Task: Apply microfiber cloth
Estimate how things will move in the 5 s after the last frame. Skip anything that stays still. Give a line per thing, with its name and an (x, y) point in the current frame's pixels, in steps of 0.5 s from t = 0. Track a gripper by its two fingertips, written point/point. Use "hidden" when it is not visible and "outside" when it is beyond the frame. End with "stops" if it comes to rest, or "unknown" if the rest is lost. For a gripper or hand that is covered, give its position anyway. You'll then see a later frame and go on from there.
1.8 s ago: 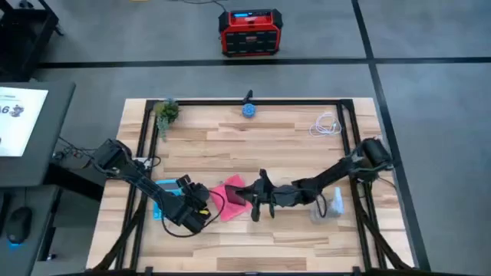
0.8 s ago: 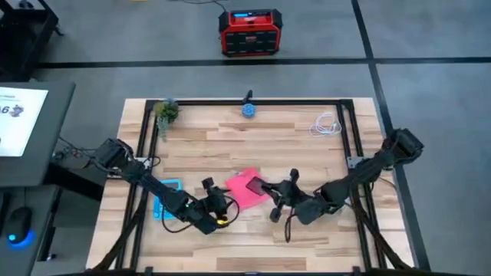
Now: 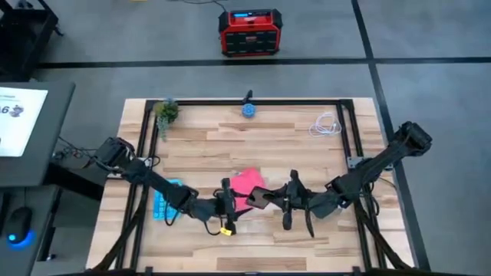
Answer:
black smartphone: (259, 198) (260, 204) (252, 205) (236, 221) (235, 220) (234, 220) (236, 214) (240, 203) (245, 192) (245, 197) (246, 196)
left gripper: (249, 196)/(252, 208) (254, 203)/(254, 207) (251, 202)/(251, 206) (234, 219)/(232, 224) (234, 219)/(232, 223) (234, 215)/(228, 224) (236, 207)/(231, 219) (242, 198)/(238, 208) (247, 189)/(245, 197) (250, 187)/(247, 199) (251, 193)/(250, 199)
right gripper: (264, 195)/(263, 199) (262, 202)/(262, 205) (264, 200)/(265, 210) (259, 209)/(263, 215) (236, 215)/(240, 219) (234, 215)/(237, 219) (239, 210)/(241, 214) (241, 200)/(243, 204) (243, 190)/(244, 194) stops

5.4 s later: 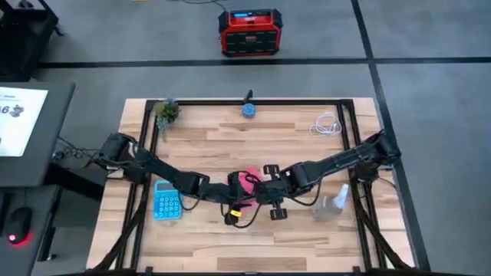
clear spray bottle: (329, 205) (329, 205) (329, 205) (329, 205) (329, 205) (329, 205) (329, 205) (327, 203) (322, 193) (313, 176) (310, 168)
right gripper: (245, 195)/(245, 199) (253, 192)/(256, 201) (290, 186)/(295, 201) (314, 205)/(317, 225) (329, 245)/(329, 263) (341, 238)/(342, 257) (334, 223)/(342, 237) (332, 208)/(342, 216) (326, 193)/(337, 201) (317, 175)/(328, 184) (314, 163)/(325, 172)

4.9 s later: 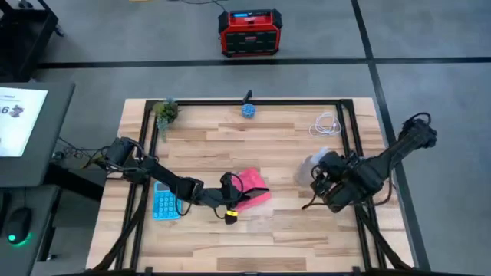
right gripper: (314, 166)/(325, 174) (314, 156)/(325, 166) (314, 155)/(325, 163) (315, 157)/(327, 163) (314, 157)/(327, 163) (314, 159)/(327, 165) (314, 162)/(326, 166) (314, 162)/(325, 166) (313, 162)/(324, 167) (311, 162)/(322, 168) (309, 160)/(320, 165)

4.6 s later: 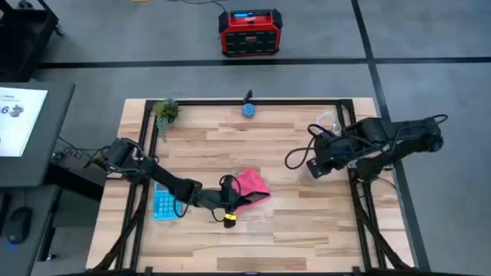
black smartphone: (254, 198) (254, 198) (255, 198) (255, 198) (255, 195) (254, 183) stops
clear spray bottle: (312, 170) (312, 169) (312, 168) (311, 172) (306, 198) (299, 218) (292, 216) (285, 215) stops
left gripper: (255, 193)/(256, 198) (255, 194)/(256, 198) (255, 194)/(256, 198) (255, 194)/(256, 198) (255, 191)/(256, 195) (252, 180)/(255, 185) stops
right gripper: (311, 163)/(321, 168) (309, 160)/(320, 165) (307, 157)/(318, 162) (306, 161)/(317, 166) (304, 187)/(314, 195) (301, 210)/(306, 219) (300, 210)/(304, 221) (300, 210)/(302, 222) (301, 210)/(303, 228) (305, 212)/(306, 232) (306, 209)/(307, 231)

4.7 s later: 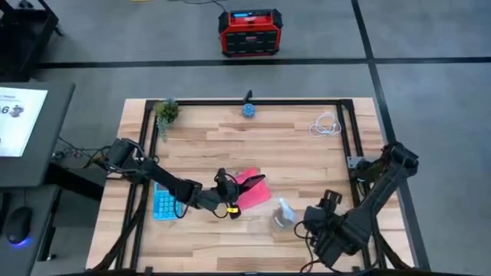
right gripper: (305, 212)/(306, 234) (306, 208)/(308, 229) (306, 205)/(311, 224) (297, 199)/(305, 221) (284, 198)/(295, 221) (275, 200)/(287, 223) (274, 203)/(285, 225) (275, 205)/(285, 226) (278, 204)/(288, 224) (281, 204)/(289, 222) (284, 199)/(291, 216)

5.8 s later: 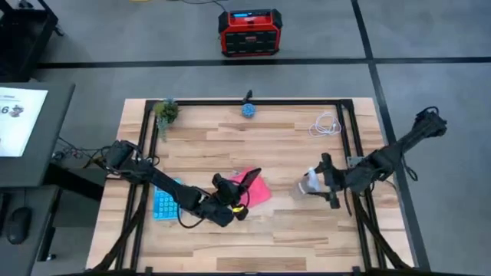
clear spray bottle: (305, 186) (307, 182) (306, 182) (306, 187) (308, 188) (308, 188) (308, 188) (308, 188) (307, 187) (306, 183) (304, 174)
left gripper: (248, 176)/(252, 179) (249, 178)/(253, 182) (250, 183)/(254, 187) (250, 180)/(253, 185) (249, 181)/(252, 186) (252, 182)/(255, 186) (254, 181)/(257, 186) (247, 182)/(250, 187) stops
right gripper: (305, 175)/(308, 193) (315, 166)/(317, 184) (322, 159)/(323, 177) (319, 185)/(322, 204) (318, 205)/(321, 225) (320, 209)/(325, 228) (321, 210)/(325, 229) (321, 210)/(324, 230) (313, 208)/(315, 227) (300, 201)/(299, 219) (302, 188)/(298, 203)

